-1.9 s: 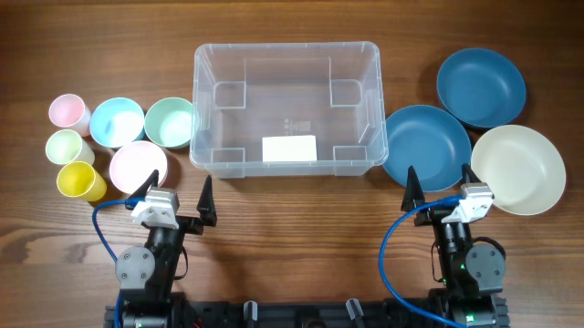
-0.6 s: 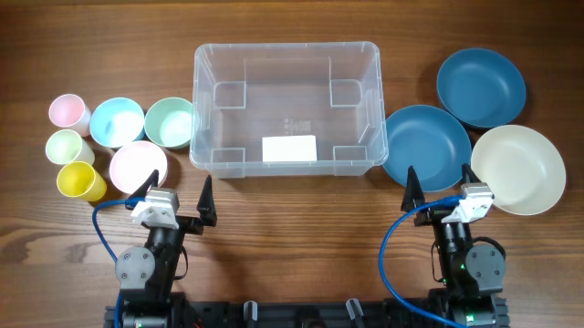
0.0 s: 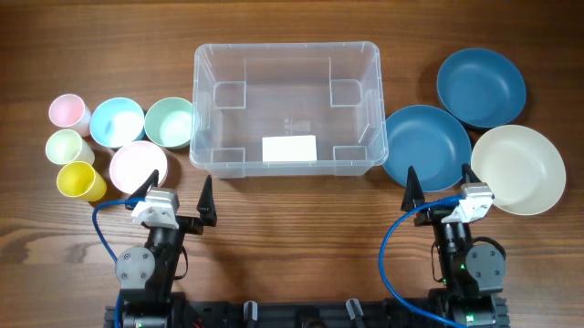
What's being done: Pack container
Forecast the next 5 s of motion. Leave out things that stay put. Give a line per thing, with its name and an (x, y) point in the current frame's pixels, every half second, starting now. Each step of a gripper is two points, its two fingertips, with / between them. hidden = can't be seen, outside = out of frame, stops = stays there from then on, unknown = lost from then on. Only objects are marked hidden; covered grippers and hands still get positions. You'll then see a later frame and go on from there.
dark blue plate: (427, 148) (427, 148) (427, 148) (427, 148) (427, 148) (427, 148) (427, 148) (427, 148) (420, 147) (420, 150) (443, 125)
robot's right gripper: (413, 168)/(462, 165) (412, 168)/(459, 166) (428, 164)/(463, 175) (445, 125)/(492, 148) (434, 139)/(478, 166) (461, 161)/(491, 199) (447, 164)/(471, 200) (438, 170)/(451, 190) (444, 182)/(444, 182) (450, 180)/(450, 180) (490, 152)/(490, 153)

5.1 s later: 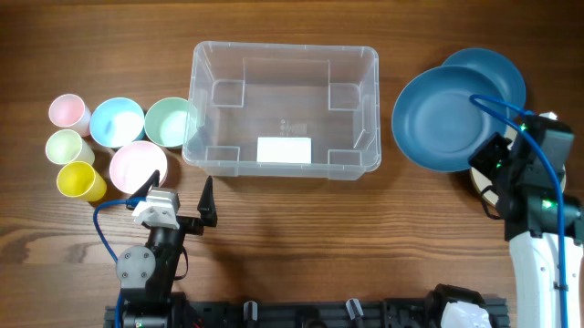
dark blue plate: (449, 118) (418, 97) (327, 107) (315, 113) (322, 118) (328, 123) (322, 124) stops
robot's right gripper: (496, 148)/(496, 148) (476, 106)/(476, 107) (375, 86)/(376, 86) (348, 90)/(348, 90) (360, 106)/(361, 106) (372, 105)/(372, 105) (364, 105)/(365, 105) (352, 102)/(374, 96) (443, 87)/(485, 105) (571, 154)/outside (534, 186)/(549, 226)

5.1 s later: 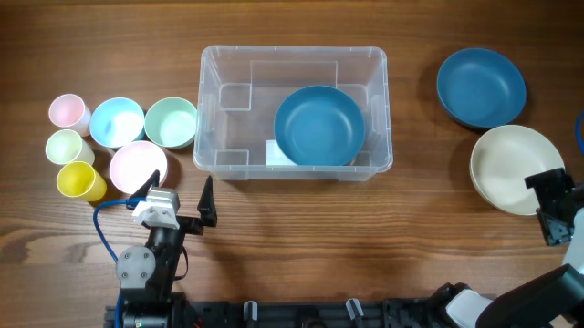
cream plate: (517, 169) (517, 169) (516, 166) (508, 165) (489, 139) (454, 78) (335, 97) (322, 108) (319, 127) stops
robot's right gripper: (531, 187)/(546, 226) (521, 192)/(533, 227) (521, 201)/(525, 215) (520, 210)/(520, 210) (528, 187)/(528, 187) (501, 97)/(502, 97) (379, 88)/(379, 88) (370, 91)/(371, 91) (356, 92)/(370, 89) (432, 72)/(449, 75) (555, 104)/(572, 125)

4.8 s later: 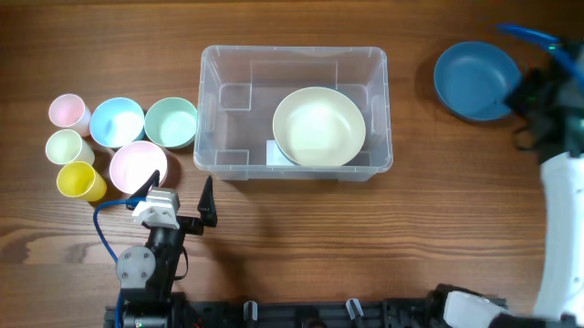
dark blue plate: (478, 81) (478, 81) (478, 81) (479, 84) (473, 88) (456, 57) (396, 76) (327, 109) (320, 122) stops
robot's right gripper: (536, 91)/(557, 107) (509, 109)/(525, 128) (495, 109)/(509, 128) (499, 120)/(500, 122) (501, 120)/(502, 121) (527, 60)/(527, 60) (403, 79)/(403, 79) (359, 101)/(359, 101) (349, 103)/(378, 99) (425, 101)/(470, 107) (496, 103)/(552, 130)

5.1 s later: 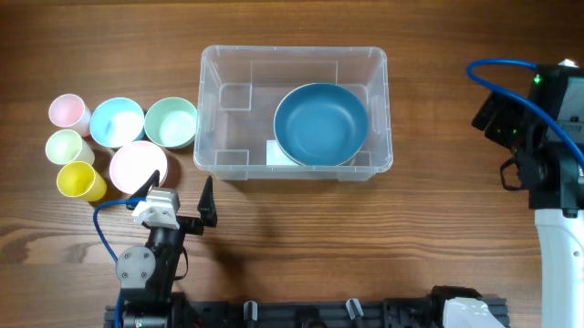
robot's left gripper: (159, 172)/(208, 177) (160, 170)/(209, 177) (123, 152)/(179, 148) (124, 124)/(180, 114) (107, 197)/(137, 151) (114, 228)/(119, 184) (129, 215)/(134, 185) (136, 206)/(144, 179) (139, 199)/(144, 182) stops

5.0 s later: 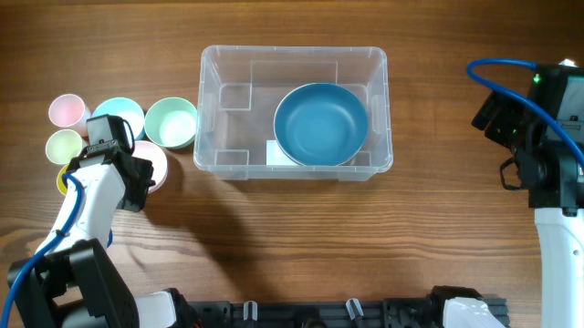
small pink bowl: (139, 168) (139, 168) (143, 168) (142, 169) (163, 137) (219, 78) (255, 48) (258, 73) (255, 92) (249, 111) (249, 111)
robot's left gripper: (136, 199)/(142, 182) (136, 199)/(141, 182) (139, 195)/(139, 195) (138, 205)/(138, 205) (139, 148)/(139, 148) (216, 98)/(216, 98) (225, 48)/(225, 48) (234, 80)/(234, 80) (226, 86)/(238, 84) (218, 84)/(232, 80) (170, 119)/(183, 112)

